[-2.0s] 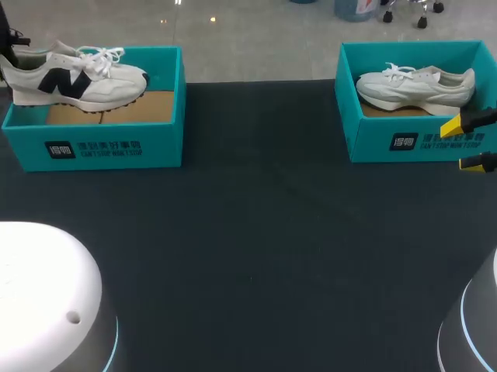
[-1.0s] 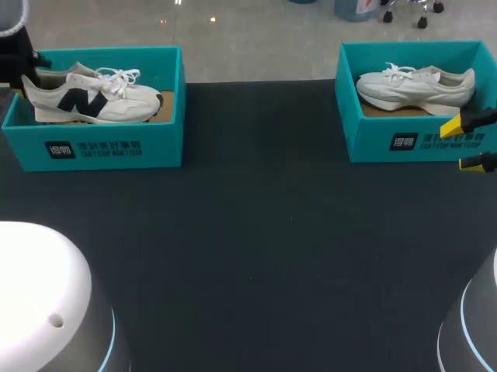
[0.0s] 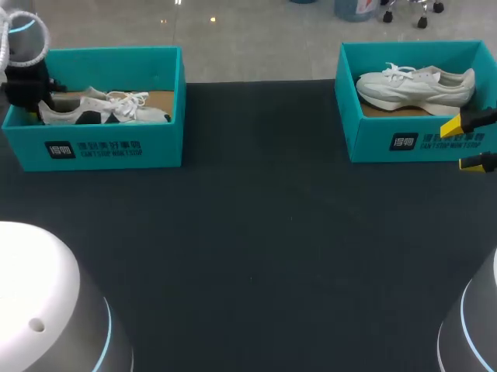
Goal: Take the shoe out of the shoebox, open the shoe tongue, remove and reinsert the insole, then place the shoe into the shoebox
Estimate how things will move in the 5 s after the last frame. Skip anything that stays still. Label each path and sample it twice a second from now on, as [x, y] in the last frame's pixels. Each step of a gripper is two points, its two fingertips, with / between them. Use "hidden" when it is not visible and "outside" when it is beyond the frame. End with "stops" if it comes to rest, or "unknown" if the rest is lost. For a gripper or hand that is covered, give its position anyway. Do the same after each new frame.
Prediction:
left gripper: [40, 122]/[50, 118] [43, 129]/[57, 126] [32, 113]/[64, 114] [19, 93]/[62, 92] [3, 66]/[45, 61] [0, 60]/[42, 54] stops
right gripper: [440, 135]/[459, 167] [440, 135]/[459, 167] [440, 135]/[459, 167] [440, 135]/[459, 167] [440, 135]/[459, 167] [440, 135]/[459, 167] [447, 100]/[473, 128] [442, 74]/[478, 89] [443, 54]/[481, 67] [437, 44]/[478, 55] [437, 40]/[479, 50]

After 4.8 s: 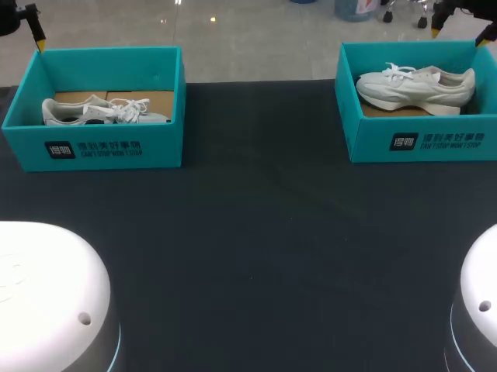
plain white sneaker: [416, 90] [416, 90] [416, 90] [416, 90] [416, 90] [416, 90] [416, 90] [416, 90] [414, 90] [415, 83] [424, 65]
right gripper: [433, 39]/[476, 48] [443, 43]/[485, 52] [441, 41]/[484, 50] [448, 59]/[488, 66] [448, 68]/[488, 76] [448, 77]/[487, 85] [448, 87]/[486, 95] [444, 94]/[480, 103] [452, 96]/[472, 103] [462, 90]/[472, 96] [474, 70]/[485, 77]

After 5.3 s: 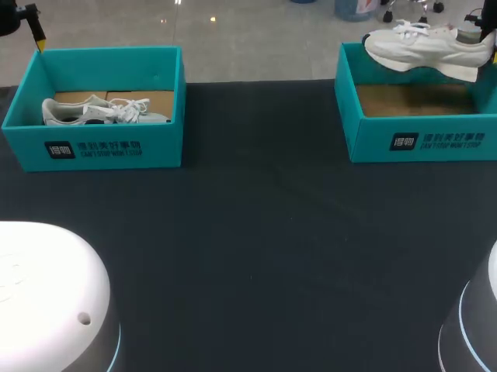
plain white sneaker: [429, 51] [430, 29] [430, 19] [426, 23] [418, 37] [411, 51] [391, 74] [369, 107] [370, 105] [343, 133] [332, 143]
right gripper: [482, 57]/[493, 64] [489, 34]/[495, 42] [493, 22]/[495, 30] [490, 25]/[495, 33] [484, 38]/[494, 47] [478, 51]/[492, 60] [460, 76]/[476, 86] [439, 109]/[455, 119] [440, 109]/[456, 119] [415, 136]/[430, 146] [403, 148]/[419, 158]

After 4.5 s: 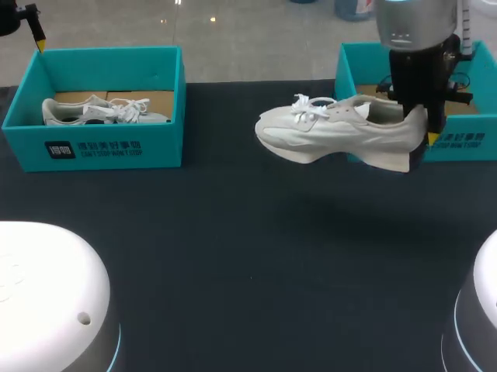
plain white sneaker: [343, 133] [332, 143] [321, 154] [297, 183] [280, 212] [273, 221] [271, 226] stops
right gripper: [415, 136]/[430, 146] [403, 148]/[419, 158] [392, 160]/[407, 170] [365, 190]/[379, 201] [343, 221]/[356, 231] [332, 228]/[345, 238] [317, 226]/[348, 238] [306, 205]/[353, 219] [307, 202]/[356, 204] [306, 208]/[350, 199] [306, 215]/[339, 191]

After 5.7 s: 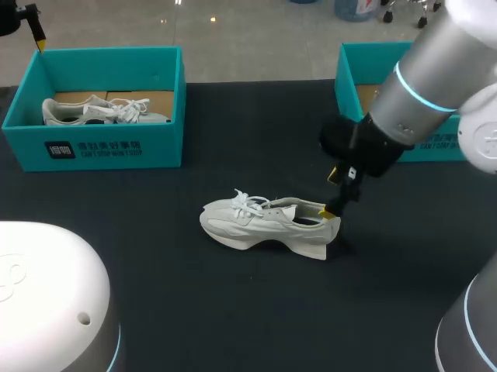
right gripper: [318, 214]/[328, 181] [332, 214]/[331, 180] [342, 218]/[340, 183] [352, 222]/[349, 186] [361, 226]/[356, 189] [370, 230]/[363, 194] [373, 235]/[369, 199] [371, 233]/[369, 197] [357, 233]/[362, 197] [340, 238]/[351, 203] [328, 241]/[342, 206]

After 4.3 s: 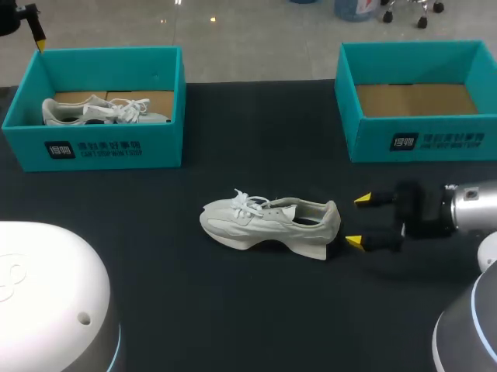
plain white sneaker: [271, 226] [271, 226] [271, 226] [271, 226] [272, 226] [276, 230] [280, 233] [276, 236] stops
left gripper: [0, 60]/[42, 53] [0, 60]/[42, 53] [0, 60]/[42, 53] [0, 60]/[42, 53] [0, 60]/[42, 53] [0, 60]/[42, 53] [0, 60]/[42, 53] [0, 60]/[42, 53] [0, 60]/[42, 53] [7, 66]/[50, 50] [31, 68]/[62, 43]
right gripper: [345, 237]/[354, 202] [333, 240]/[345, 205] [321, 243]/[336, 208] [313, 245]/[327, 210] [309, 246]/[320, 212] [318, 245]/[323, 214] [326, 244]/[325, 216] [322, 248]/[320, 220] stops

